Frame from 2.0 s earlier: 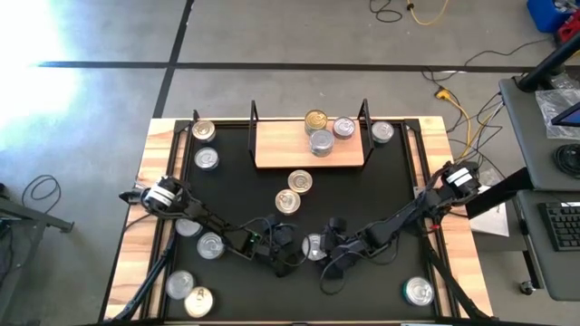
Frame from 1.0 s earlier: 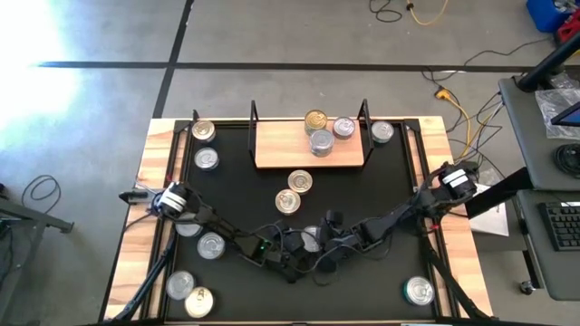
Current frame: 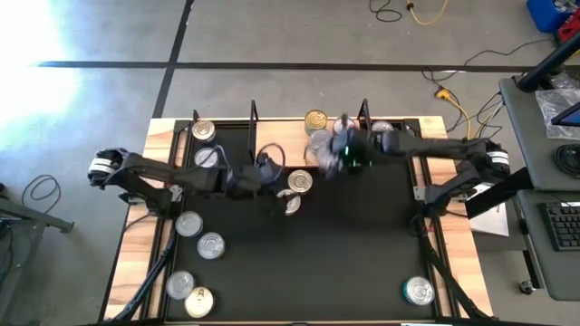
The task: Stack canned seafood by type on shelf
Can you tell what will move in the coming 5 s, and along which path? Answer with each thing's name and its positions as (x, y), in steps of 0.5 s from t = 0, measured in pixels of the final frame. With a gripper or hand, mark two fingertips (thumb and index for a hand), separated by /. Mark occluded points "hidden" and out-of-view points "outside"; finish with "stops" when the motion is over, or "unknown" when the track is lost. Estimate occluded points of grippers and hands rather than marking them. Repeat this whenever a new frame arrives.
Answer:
red can with silver lid: (330, 157) (336, 139) (341, 124) (341, 125) stops
left gripper: (289, 205)/(292, 187) (298, 185)/(303, 169) (305, 169)/(312, 154) (305, 166)/(312, 151) (303, 166)/(312, 152) (301, 166)/(311, 151) (310, 155)/(320, 140) (317, 152)/(327, 135) (323, 151)/(332, 132) (324, 149)/(334, 130) (325, 147)/(335, 128)
right gripper: (326, 169)/(326, 145) (333, 152)/(329, 128) (339, 139)/(331, 114) stops

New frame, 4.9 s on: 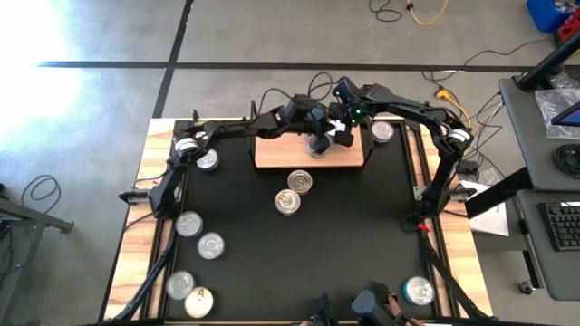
left gripper: (324, 147)/(334, 128) (329, 147)/(340, 130) (329, 148)/(341, 132) (327, 148)/(339, 133) (328, 150)/(339, 134) (328, 151)/(339, 135) (329, 153)/(339, 136) (330, 154)/(340, 137) stops
right gripper: (339, 142)/(330, 116) (343, 143)/(332, 116) (343, 144)/(333, 116) (343, 145)/(333, 117) (343, 145)/(333, 117) (343, 145)/(333, 118) (344, 145)/(333, 118) (347, 146)/(333, 119) (348, 147)/(334, 120) stops

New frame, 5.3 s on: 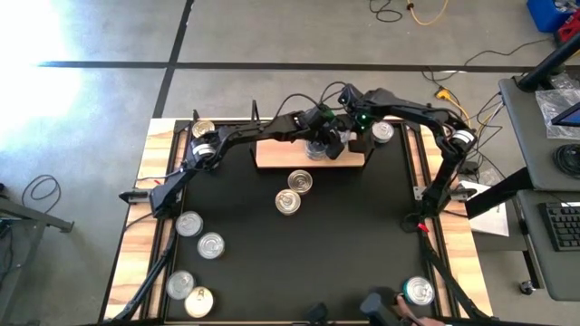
red can with silver lid: (341, 132) (346, 132) (351, 131) (348, 133) (350, 132) (354, 130) (362, 126) stops
red can with silver lid: hidden hidden (349, 138) (347, 138) (349, 137) (353, 134) (359, 131) stops
silver can stack: (316, 147) (323, 148) stops
left gripper: (333, 157)/(343, 139) (335, 152)/(346, 135) (338, 147)/(349, 130) (327, 142)/(336, 126) (300, 147)/(310, 126) (275, 149)/(286, 123) (267, 149)/(279, 122) (282, 146)/(293, 123) (284, 143)/(289, 122) (281, 146)/(283, 125) (276, 147)/(279, 126)
right gripper: (353, 149)/(336, 121) (355, 147)/(340, 120) (356, 145)/(344, 118) (356, 141)/(345, 113) (354, 142)/(345, 116) (354, 141)/(346, 115) (354, 136)/(347, 110) (337, 130)/(335, 104) (334, 135)/(331, 110) (324, 134)/(324, 108) (323, 130)/(325, 106)
hand on the right: (394, 316)/(399, 297) (401, 320)/(406, 302) (408, 323)/(412, 308) outside outside outside outside outside outside outside outside

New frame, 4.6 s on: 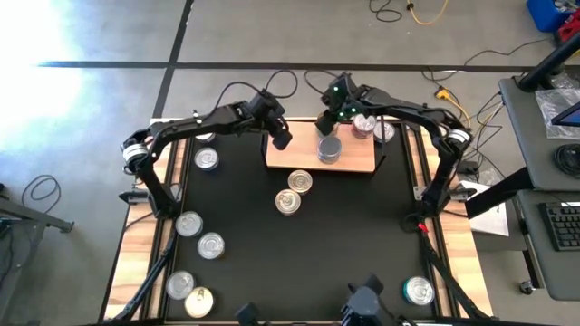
red can with silver lid: (363, 125) (360, 125) (356, 126) (353, 126) (353, 126) hidden hidden hidden hidden (353, 126) (350, 125)
red can with silver lid: (362, 129) (358, 130) (355, 130) (353, 130) (353, 130) hidden hidden hidden hidden (352, 130) (349, 129)
silver can stack: (329, 149) (325, 150) (321, 150) (319, 150) (319, 150) (333, 152) (348, 153) stops
left gripper: (281, 147)/(283, 126) (274, 147)/(278, 126) (270, 147)/(275, 126) (271, 145)/(277, 122) (270, 147)/(282, 121) (265, 148)/(279, 119) (260, 148)/(275, 117) (256, 150)/(272, 118) (245, 161)/(259, 126) (238, 168)/(251, 131) (238, 168)/(251, 133)
right gripper: (321, 133)/(323, 108) (323, 130)/(326, 106) (330, 126)/(334, 104) (343, 130)/(348, 108) (318, 155)/(319, 128) (329, 164)/(320, 138) (346, 167)/(328, 143) (349, 164)/(330, 140) (351, 150)/(332, 128) (353, 141)/(333, 119) (346, 140)/(330, 117)

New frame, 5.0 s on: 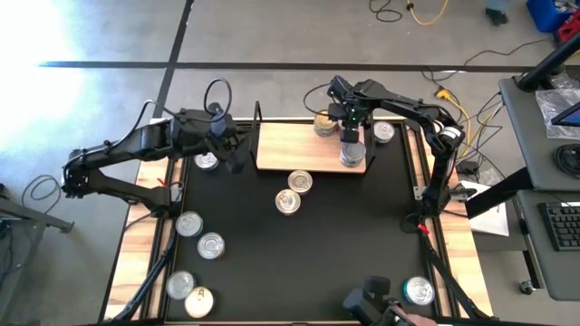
teal can with silver lid: (382, 132) (382, 132) (382, 132) (382, 132) (382, 132) (382, 132) (382, 132) (382, 132) (386, 140) (390, 157) (385, 171)
left gripper: (238, 168)/(251, 133) (254, 164)/(265, 134) (266, 151)/(275, 126) (268, 149)/(274, 127) (267, 142)/(278, 118) (264, 140)/(282, 114) (263, 140)/(285, 114) (262, 139)/(285, 112) (261, 141)/(283, 113) (258, 142)/(278, 117) (256, 140)/(270, 122)
right gripper: (346, 140)/(330, 117) (343, 126)/(332, 100) (363, 119)/(359, 94) (361, 124)/(360, 100) (365, 115)/(369, 96) (369, 108)/(377, 100) (382, 119)/(385, 112) (394, 139)/(384, 119) (388, 146)/(378, 128) (389, 163)/(379, 143) (379, 177)/(372, 158)
hand on the right: (392, 321)/(393, 307) outside outside outside outside outside outside (408, 306)/(393, 317) (399, 302)/(384, 312) outside outside

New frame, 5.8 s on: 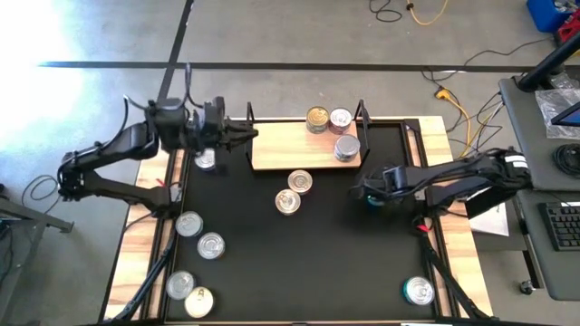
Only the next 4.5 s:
teal can with silver lid: (377, 194) (353, 213) (329, 232) (314, 245) (313, 246) (297, 250) (293, 251) stops
left gripper: (253, 138)/(258, 130) (255, 171)/(262, 164) (258, 204)/(266, 198) (241, 246)/(247, 239) (241, 271)/(247, 262) (246, 273)/(251, 261) (253, 277)/(255, 252) (262, 281)/(259, 253) (271, 274)/(264, 245) (272, 270)/(264, 241)
right gripper: (364, 199)/(361, 180) (338, 223)/(334, 203) (312, 246)/(308, 226) (310, 258)/(310, 229) (323, 260)/(321, 230) (313, 259)/(315, 235) (316, 256)/(318, 229) (314, 255)/(317, 227) (310, 255)/(312, 228) (310, 268)/(314, 240)

